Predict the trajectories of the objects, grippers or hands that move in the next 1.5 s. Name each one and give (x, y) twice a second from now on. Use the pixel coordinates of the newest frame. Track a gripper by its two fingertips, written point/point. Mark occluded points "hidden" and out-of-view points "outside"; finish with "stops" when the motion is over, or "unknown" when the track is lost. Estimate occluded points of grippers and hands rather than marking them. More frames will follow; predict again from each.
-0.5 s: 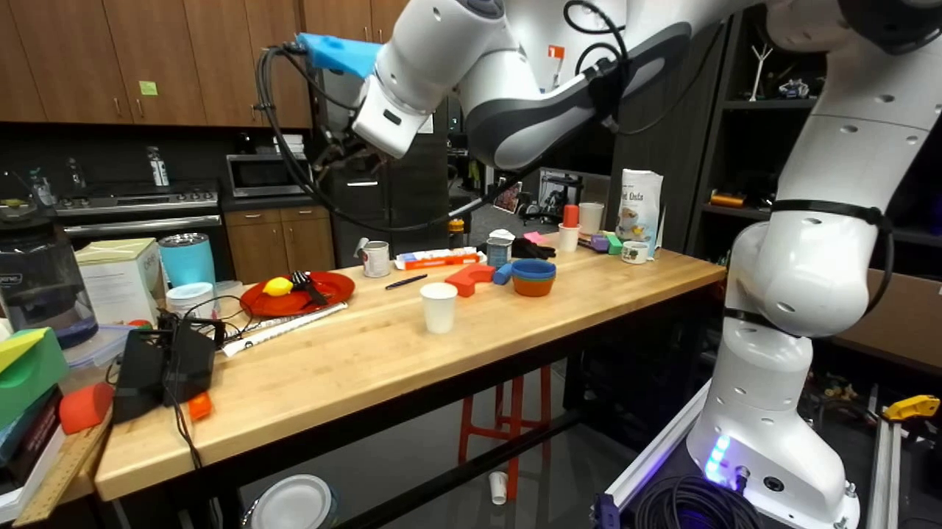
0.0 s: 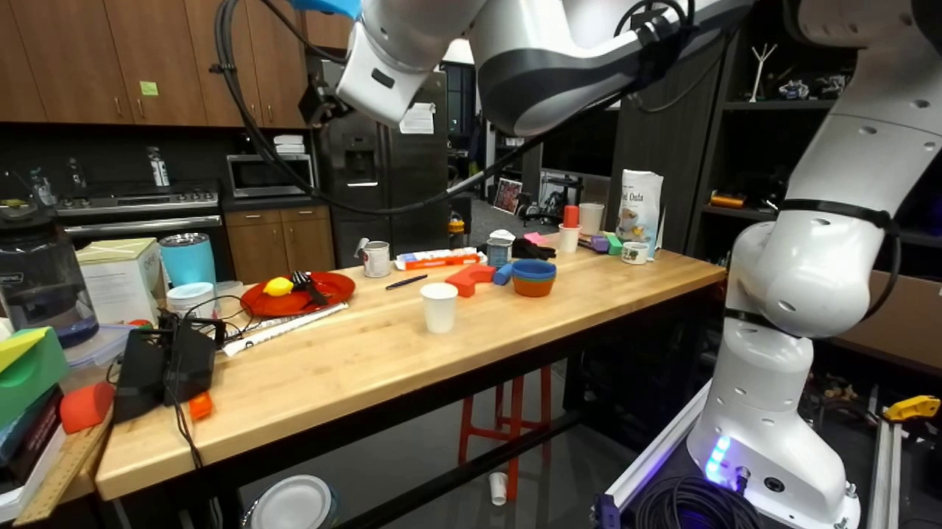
gripper: (320, 129)/(375, 119) (343, 106)/(402, 96) (352, 98)/(410, 87) (364, 84)/(420, 76)

